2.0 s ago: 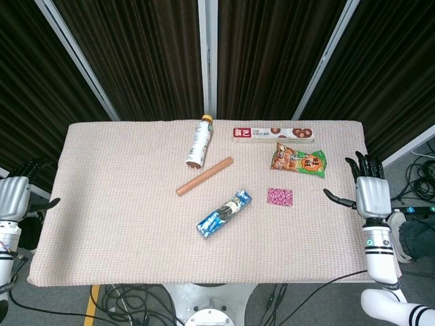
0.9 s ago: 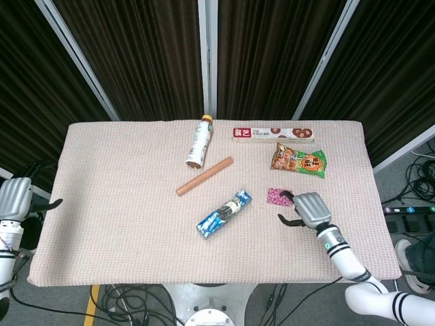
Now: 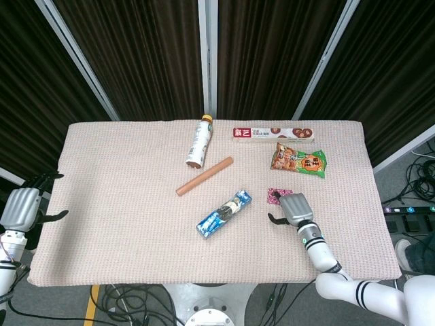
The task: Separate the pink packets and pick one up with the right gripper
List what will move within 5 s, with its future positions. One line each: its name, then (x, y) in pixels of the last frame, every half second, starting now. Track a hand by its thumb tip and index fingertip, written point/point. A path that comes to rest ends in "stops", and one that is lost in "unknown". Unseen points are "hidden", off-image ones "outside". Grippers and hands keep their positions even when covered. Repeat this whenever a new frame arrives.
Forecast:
pink patterned packet: (280, 197) (280, 197) (281, 198) (286, 199) (293, 202) (303, 205) (311, 208) (315, 209) stops
pink patterned packet: hidden hidden hidden (283, 198) (285, 199) (286, 199) (286, 199) (286, 199) (286, 200) (285, 204) (281, 211)
right robot hand: (268, 214)/(273, 194) (268, 211)/(274, 193) (270, 213)/(275, 195) (276, 214)/(282, 197) (283, 217)/(289, 199) (291, 220)/(297, 201) (298, 220)/(305, 203) (295, 218)/(302, 202) (282, 214)/(291, 199) (277, 216)/(285, 201) (274, 224)/(282, 209)

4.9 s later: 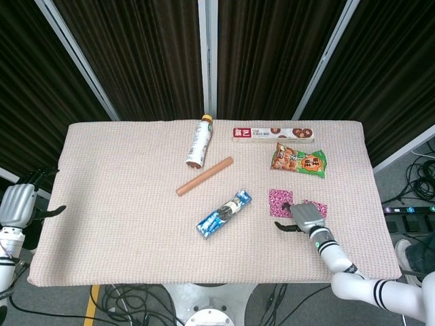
pink patterned packet: (282, 209) (278, 217) stops
pink patterned packet: (281, 197) (281, 197) (281, 197) (281, 197) (281, 197) (281, 197) (281, 197) (282, 196) (296, 198) (314, 208) (314, 208)
left robot hand: (66, 206)/(59, 170) (66, 206)/(59, 170) (61, 206)/(53, 170) (59, 205)/(49, 169) (58, 205)/(48, 169) (56, 207)/(47, 171) stops
right robot hand: (275, 222)/(283, 207) (272, 230)/(279, 215) (280, 216)/(284, 196) (282, 207)/(284, 185) (279, 205)/(281, 185) (279, 205)/(280, 186) (281, 206)/(279, 187) (283, 205)/(280, 187) (296, 208)/(296, 189) (313, 217)/(317, 198) (313, 217)/(317, 199)

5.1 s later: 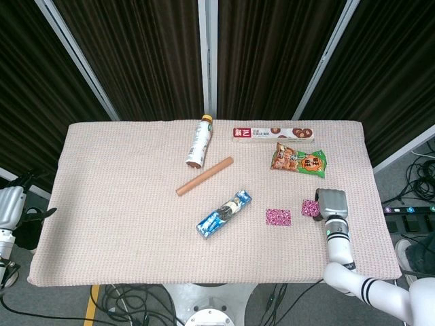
pink patterned packet: (278, 217) (278, 217) (278, 217) (278, 217) (278, 217) (278, 217) (278, 217) (278, 217) (279, 218) (285, 211) (315, 207)
left robot hand: (56, 209)/(47, 173) (55, 209)/(46, 173) (54, 208)/(45, 172) (54, 207)/(43, 170) (50, 207)/(39, 170) (48, 208)/(34, 170) (47, 207)/(34, 170) (47, 207)/(33, 170) (46, 207)/(32, 170) (47, 207)/(33, 170) (50, 206)/(38, 170)
right robot hand: (313, 217)/(317, 199) (313, 218)/(317, 199) (311, 217)/(317, 198) (308, 216)/(314, 197) (287, 220)/(291, 200) (278, 226)/(280, 206) (277, 226)/(280, 206) (278, 227)/(279, 207) (281, 228)/(279, 209) (286, 220)/(286, 201) (316, 217)/(319, 198)

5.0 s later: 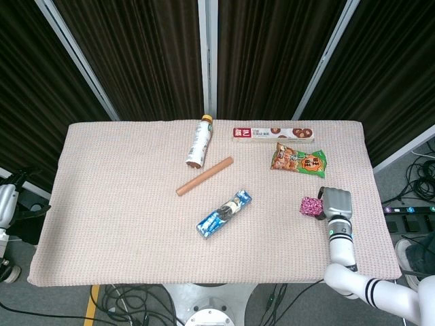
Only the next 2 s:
right robot hand: (316, 217)/(319, 198) (315, 216)/(318, 198) (312, 217)/(317, 199) (309, 217)/(316, 199) (306, 215)/(315, 198)

